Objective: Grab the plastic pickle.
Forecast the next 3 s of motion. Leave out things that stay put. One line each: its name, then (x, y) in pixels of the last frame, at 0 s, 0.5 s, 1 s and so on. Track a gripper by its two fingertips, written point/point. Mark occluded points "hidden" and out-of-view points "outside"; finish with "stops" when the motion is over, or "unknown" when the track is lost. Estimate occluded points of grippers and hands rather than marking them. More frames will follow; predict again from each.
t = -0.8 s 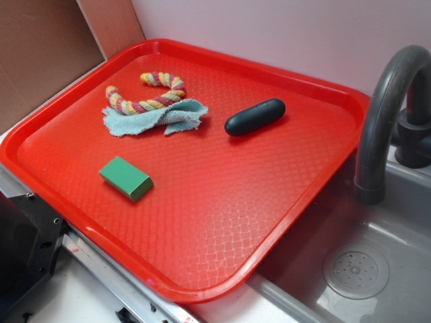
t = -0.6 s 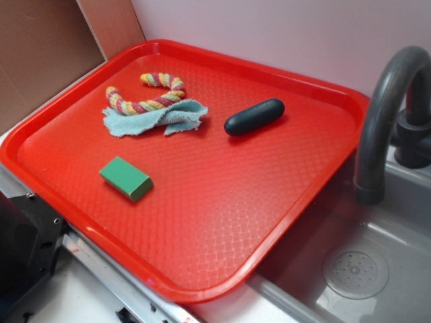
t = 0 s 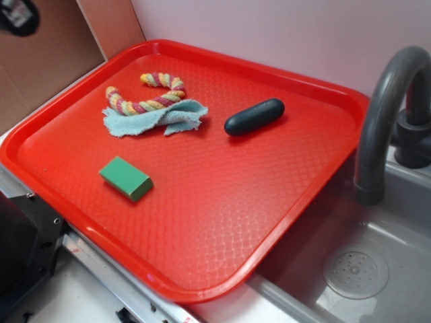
dark green plastic pickle: (255, 117) (255, 117) (255, 117) (255, 117) (260, 119) (268, 122) (259, 124)
robot's right gripper: (4, 13)/(41, 17) (113, 38)/(154, 46) (199, 68)/(242, 85) (245, 91)/(286, 110) (254, 105)/(293, 126) (270, 110)/(296, 123) (233, 91)/(260, 102)

